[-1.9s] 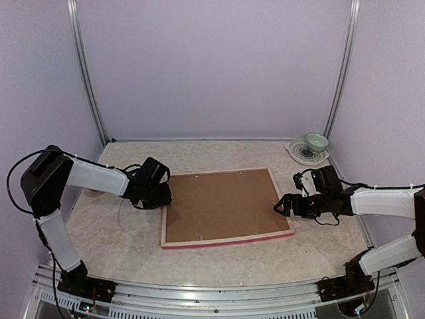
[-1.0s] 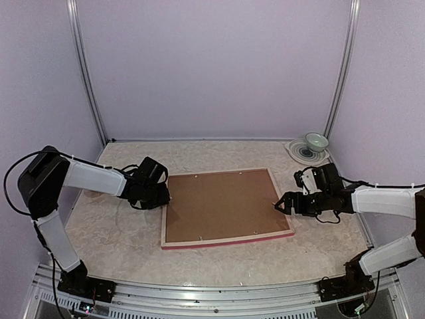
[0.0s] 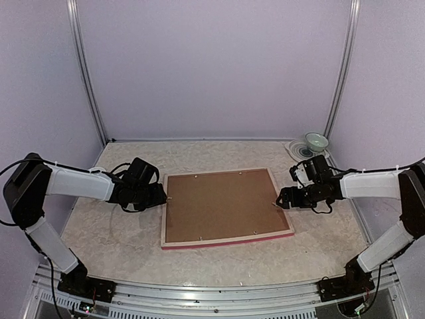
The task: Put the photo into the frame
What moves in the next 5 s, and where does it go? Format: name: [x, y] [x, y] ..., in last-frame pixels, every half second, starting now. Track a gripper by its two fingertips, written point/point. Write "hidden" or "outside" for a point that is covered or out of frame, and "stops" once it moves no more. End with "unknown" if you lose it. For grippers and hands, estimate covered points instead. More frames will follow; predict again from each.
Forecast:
robot's right gripper: [277, 202]/[296, 202] [277, 201]/[294, 201] [276, 203]/[293, 202] [275, 202]/[291, 201] [273, 202]/[288, 201] [273, 203]/[288, 202] [272, 204]/[288, 202] [273, 203]/[286, 203] [276, 202]/[282, 203] [278, 201]/[281, 202] [277, 203]/[288, 203]

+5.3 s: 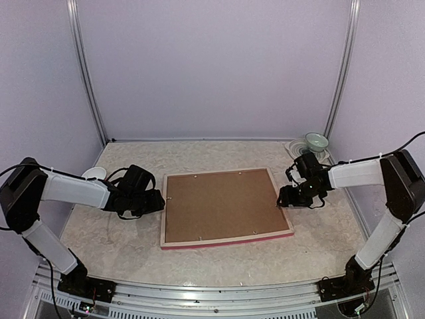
robot's left gripper: [149, 207]/[164, 202] [147, 201]/[166, 198] [163, 193]/[190, 197] [207, 214]/[226, 239] [220, 217]/[230, 240] [224, 227]/[230, 246] [226, 230]/[230, 244] [227, 236]/[229, 243] [228, 239]/[229, 243] [224, 241]/[225, 245] [226, 238]/[227, 242]
robot's right gripper: [278, 203]/[292, 203] [277, 200]/[297, 200] [280, 197]/[303, 197] [286, 203]/[308, 204] [287, 198]/[308, 199] [286, 199]/[307, 200] [285, 200]/[306, 201] [285, 200]/[305, 201] [283, 200]/[303, 202] [280, 205]/[297, 209] [275, 212]/[286, 220]

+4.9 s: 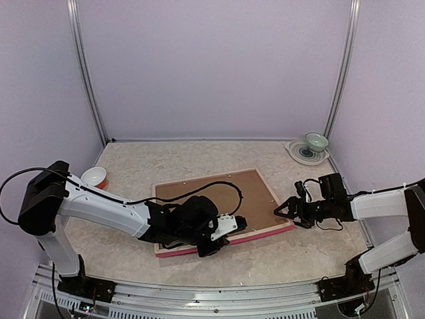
pink picture frame: [214, 208] [214, 208] [214, 207] [214, 207] [215, 206] [218, 203] [221, 201] [221, 200] [222, 200] [224, 198] [231, 190]
robot's left gripper: [226, 238]/[227, 242] [225, 239]/[226, 243] [224, 238]/[225, 242] [224, 238]/[225, 242] [221, 207]/[233, 235] [222, 218]/[230, 245] [223, 223]/[226, 245] [220, 222]/[221, 234] [221, 223]/[221, 228] [222, 217]/[223, 222] [228, 203]/[229, 209]
robot's right gripper: [275, 212]/[288, 219] [277, 214]/[282, 222] [280, 213]/[281, 220] [281, 219]/[280, 222] [281, 217]/[281, 221] [287, 213]/[287, 217] [289, 213]/[288, 217] [289, 213]/[288, 217] [289, 212]/[288, 219] [287, 199]/[291, 218] [301, 172]/[310, 185]

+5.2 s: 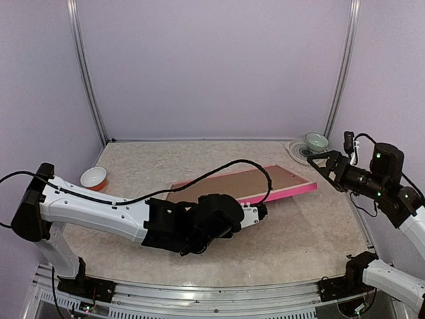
pink picture frame: [234, 188] [233, 186] [232, 180] [226, 156] [195, 134] [177, 135] [168, 147] [171, 165] [177, 175] [183, 185] [186, 190]
robot's left gripper: [229, 199]/[231, 206] [229, 195]/[230, 202] [231, 184]/[233, 191] [222, 152]/[227, 158] [189, 120]/[196, 121] [160, 115]/[167, 113] [140, 130]/[145, 126] [135, 156]/[139, 151] [143, 175]/[145, 170] [151, 184]/[153, 180] [152, 192]/[155, 187]
robot's right gripper: [308, 159]/[320, 170] [307, 171]/[323, 179] [312, 160]/[329, 170] [337, 148]/[354, 162] [324, 158]/[342, 172] [311, 174]/[327, 187] [298, 186]/[311, 199] [282, 202]/[291, 218] [257, 210]/[263, 229] [238, 214]/[240, 235] [235, 217]/[235, 235]

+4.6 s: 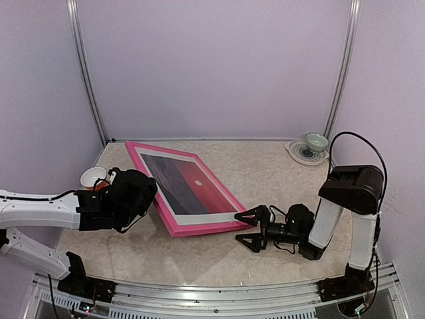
pink picture frame: [185, 187] [186, 191] [189, 194] [192, 198] [193, 200] [194, 200] [196, 201] [203, 202] [209, 204] [210, 205] [212, 205]
robot's left gripper: [151, 186]/[153, 181] [153, 194]/[155, 189] [156, 199]/[158, 194] [160, 203]/[162, 198] [159, 220]/[165, 211] [159, 225]/[168, 213] [152, 223]/[167, 206] [144, 218]/[161, 201] [133, 208]/[151, 190] [119, 191]/[138, 173] [135, 196]/[156, 183]
robot's right gripper: [235, 216]/[236, 237] [236, 218]/[236, 235] [242, 219]/[242, 231] [247, 217]/[247, 226] [247, 204]/[246, 213] [248, 203]/[247, 208] [247, 201]/[247, 206] [250, 195]/[250, 199] [264, 191]/[265, 196] [267, 193]/[269, 198] [268, 194]/[270, 199]

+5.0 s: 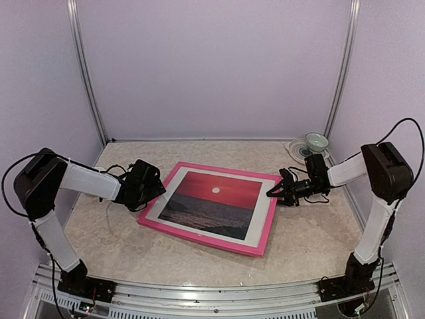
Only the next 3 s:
pink picture frame: [212, 205] [214, 203] [217, 201] [222, 198] stops
robot's left gripper: [138, 198]/[159, 186] [148, 198]/[167, 186] [154, 207]/[173, 195] [159, 209]/[178, 197] [145, 196]/[166, 184] [108, 167]/[132, 160] [87, 165]/[110, 162]
robot's right gripper: [268, 194]/[270, 199] [268, 190]/[272, 197] [266, 182]/[275, 191] [268, 175]/[279, 182] [270, 167]/[290, 170] [300, 158]/[322, 154] [318, 173]/[341, 169]

